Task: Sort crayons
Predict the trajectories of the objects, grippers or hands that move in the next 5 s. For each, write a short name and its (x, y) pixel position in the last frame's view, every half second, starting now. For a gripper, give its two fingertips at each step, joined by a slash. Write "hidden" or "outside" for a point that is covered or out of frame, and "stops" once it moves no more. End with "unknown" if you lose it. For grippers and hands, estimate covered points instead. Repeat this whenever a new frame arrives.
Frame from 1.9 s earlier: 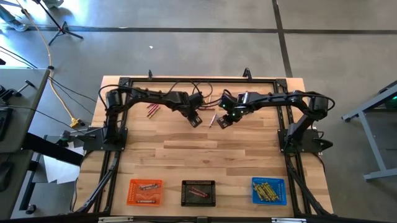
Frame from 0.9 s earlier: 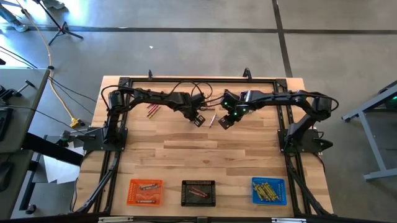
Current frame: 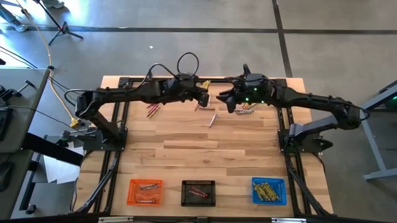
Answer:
yellow crayon: (208, 85) (211, 85) (214, 86) (216, 86) (218, 87) (220, 87) hidden hidden hidden hidden hidden
robot's left gripper: (207, 90)/(207, 90) (211, 89)/(211, 89) (214, 87)/(214, 87) (215, 90)/(215, 90) (215, 89)/(215, 89) (208, 92)/(211, 94) (201, 91)/(204, 94) (198, 92)/(201, 94) (196, 93)/(199, 96) (176, 99)/(178, 102) (153, 108)/(155, 111)
robot's right gripper: (217, 97)/(219, 95) (214, 87)/(217, 84) (214, 86)/(217, 83) (214, 84)/(216, 82) (215, 83)/(215, 83) (228, 90)/(228, 90) (271, 149)/(272, 149) (273, 181)/(273, 180) (267, 194)/(267, 192) (266, 198)/(266, 194) (256, 187)/(257, 183)

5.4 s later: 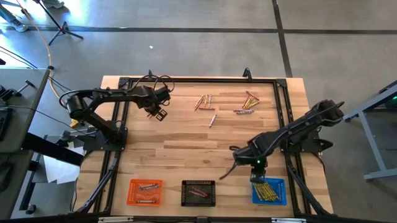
red crayon: (153, 110) (153, 110) (153, 110) (153, 110) (153, 110) hidden hidden hidden (181, 99) (185, 118) (189, 158)
robot's left gripper: (152, 108)/(154, 110) (150, 111)/(152, 113) (151, 111)/(153, 112) (151, 111)/(153, 112) (150, 112)/(152, 113) (151, 113)/(151, 114) (152, 111)/(152, 111) (169, 102)/(169, 102) (183, 101)/(183, 101) (185, 122)/(185, 122) (188, 152)/(188, 152)
robot's right gripper: (259, 176)/(259, 173) (253, 167)/(254, 164) (251, 163)/(252, 160) (252, 163)/(252, 159) (252, 162)/(252, 159) (251, 161)/(252, 158) (249, 156)/(250, 153) (222, 122)/(224, 120) (211, 106)/(213, 104) (210, 105)/(212, 104) (210, 112)/(212, 110)

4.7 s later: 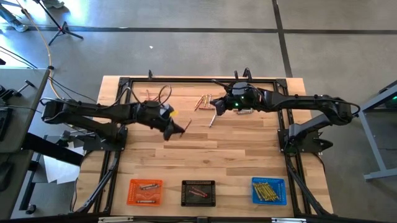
red crayon: (185, 129) (191, 178) (196, 190) (199, 191) (202, 187) stops
robot's left gripper: (185, 131)/(185, 131) (190, 177)/(190, 177) (197, 194)/(197, 194) (197, 190)/(198, 193) (201, 170)/(202, 173) (174, 127)/(175, 130) (157, 112)/(158, 114) (149, 105)/(152, 107) (148, 108)/(151, 110) (150, 109)/(152, 110) (149, 108)/(150, 108)
robot's right gripper: (211, 103)/(213, 102) (210, 124)/(212, 122) (212, 138)/(214, 135) (214, 139)/(215, 137) (215, 136)/(216, 134) (216, 125)/(217, 123) (225, 108)/(228, 106) (232, 103)/(235, 101) stops

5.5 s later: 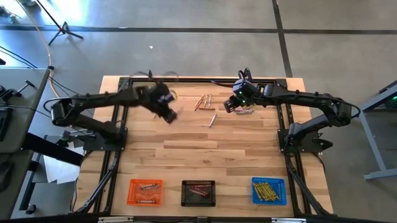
red crayon: (178, 114) (190, 162) (200, 191) (201, 188) stops
robot's left gripper: (176, 119)/(176, 119) (194, 167)/(194, 167) (195, 189)/(195, 189) (196, 186)/(196, 190) (203, 165)/(204, 168) (186, 118)/(187, 121) (173, 106)/(174, 108) (158, 109)/(160, 111) (147, 99)/(150, 100) (145, 103)/(148, 104) (145, 105)/(148, 107)
robot's right gripper: (229, 100)/(232, 99) (230, 109)/(233, 107) (229, 116)/(231, 114) (230, 117)/(232, 115) (230, 116)/(232, 114) (230, 116)/(232, 114) (231, 110)/(234, 108) (234, 104)/(237, 103) stops

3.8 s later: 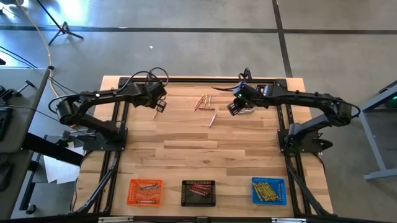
red crayon: hidden hidden hidden hidden hidden hidden (175, 86) (189, 86) (197, 89) stops
robot's left gripper: (150, 100)/(153, 101) (145, 102)/(148, 104) (146, 104)/(148, 106) (146, 106)/(148, 107) (146, 106)/(146, 107) (153, 99)/(153, 99) (178, 92)/(178, 92) (189, 96)/(189, 96) (198, 99)/(198, 99) stops
robot's right gripper: (235, 102)/(238, 100) (235, 102)/(238, 100) (235, 102)/(238, 100) (235, 102)/(238, 100) (234, 104)/(237, 103) (230, 105)/(233, 103) (213, 92)/(215, 90) (203, 91)/(205, 90) (202, 91)/(205, 89) (197, 89)/(200, 88) (197, 88)/(198, 87)

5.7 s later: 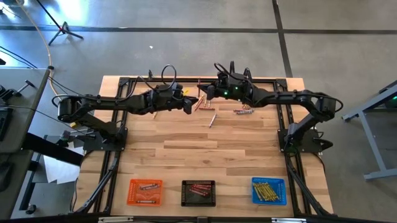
red crayon: (199, 88) hidden hidden hidden hidden hidden (216, 188) (204, 186) (200, 186) (199, 188) (198, 190)
robot's left gripper: (197, 98)/(198, 99) (192, 105)/(194, 107) (183, 100)/(185, 102) (184, 98)/(186, 99) (188, 96)/(190, 97) (189, 99)/(191, 101) (180, 117)/(181, 119) (172, 116)/(173, 119) (170, 112)/(170, 115) (169, 110)/(170, 113) (164, 104)/(165, 107)
robot's right gripper: (198, 86)/(199, 86) (219, 108)/(219, 108) (255, 151)/(256, 151) (270, 179)/(270, 179) (253, 186)/(253, 186) (236, 205)/(235, 205) (218, 196)/(218, 195) (203, 181)/(203, 181) (202, 185)/(202, 183) (197, 185)/(198, 182) (206, 142)/(208, 140)

